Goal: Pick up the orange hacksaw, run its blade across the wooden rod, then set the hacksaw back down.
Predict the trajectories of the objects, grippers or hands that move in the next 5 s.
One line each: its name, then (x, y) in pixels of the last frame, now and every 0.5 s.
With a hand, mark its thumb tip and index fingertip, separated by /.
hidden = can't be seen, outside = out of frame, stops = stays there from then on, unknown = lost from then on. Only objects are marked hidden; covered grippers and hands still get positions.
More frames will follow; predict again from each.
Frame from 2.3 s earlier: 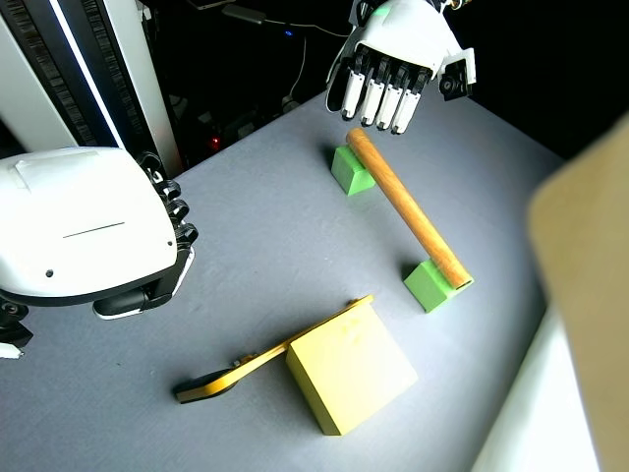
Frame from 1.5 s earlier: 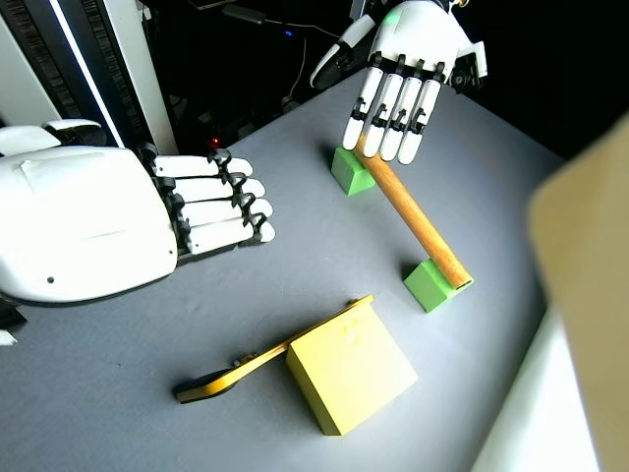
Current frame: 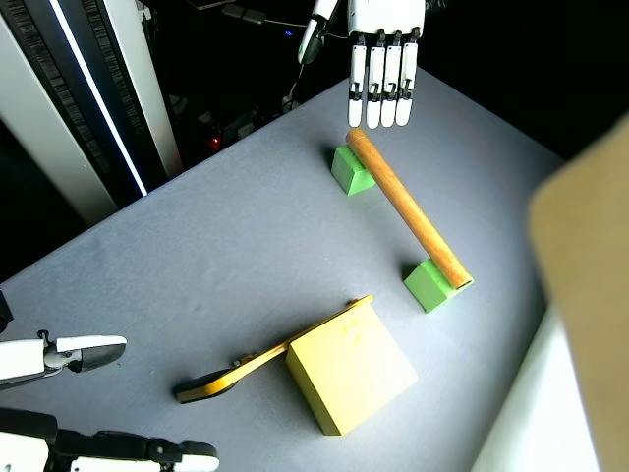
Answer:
orange hacksaw with black handle: (269, 356) (269, 356) (269, 356) (269, 356) (269, 356) (269, 356) (269, 356) (264, 348) (241, 325) (229, 326) (264, 317)
left robot hand: (125, 344)/(217, 458) (145, 347)/(231, 451) (165, 349)/(245, 444) (185, 352)/(258, 438) (212, 341)/(284, 419) (234, 332)/(305, 405) (242, 336)/(310, 403) (248, 334)/(302, 378) (234, 314)/(261, 317) (224, 313)/(252, 313) (261, 300)/(291, 298)
right robot hand: (302, 63)/(354, 126) (308, 75)/(357, 137) (314, 88)/(360, 148) (319, 100)/(364, 159) stops

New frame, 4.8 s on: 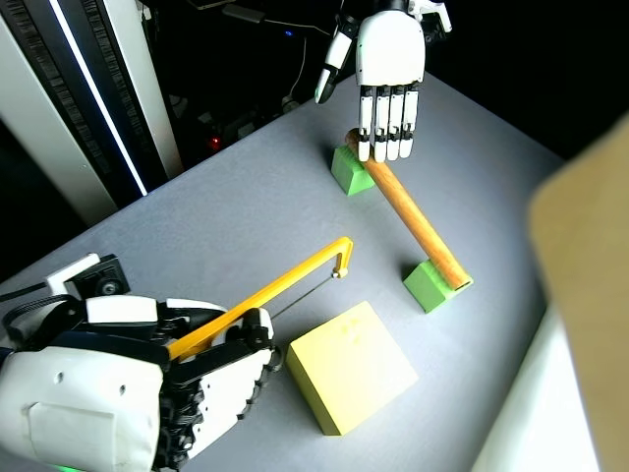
orange hacksaw with black handle: (232, 324) (312, 306) (376, 267) (387, 259) (393, 251) (411, 223) (418, 211) (398, 216) (361, 235) (330, 261) (280, 297)
left robot hand: (226, 312)/(255, 311) (314, 281)/(344, 278) (379, 242)/(406, 238) (391, 234)/(415, 230) (396, 227)/(419, 226) (407, 201)/(432, 201) (415, 190)/(439, 191) (396, 199)/(418, 199) (361, 224)/(382, 222) (336, 246)/(362, 244) (292, 273)/(322, 278)

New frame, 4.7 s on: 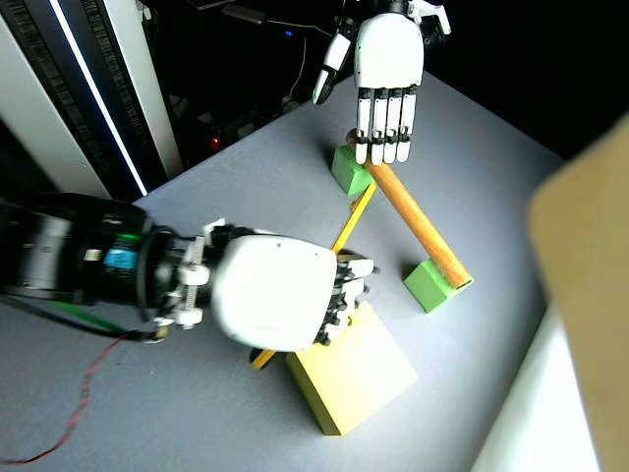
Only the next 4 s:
orange hacksaw with black handle: (316, 274) (255, 313) (248, 308) (242, 305) (249, 318) (262, 335) stops
left robot hand: (324, 258)/(354, 255) (270, 283)/(301, 294) (257, 288)/(287, 296) (247, 289)/(281, 303) (253, 266)/(304, 323) (264, 216)/(338, 296) (239, 159)/(338, 195) (237, 241)/(229, 232) (222, 222)/(213, 214)
right robot hand: (316, 103)/(361, 163) (316, 103)/(360, 163) (314, 104)/(359, 163) (313, 104)/(358, 163) (313, 104)/(357, 164) (313, 104)/(356, 164) (318, 100)/(360, 162) (312, 87)/(337, 134) (316, 83)/(333, 92)

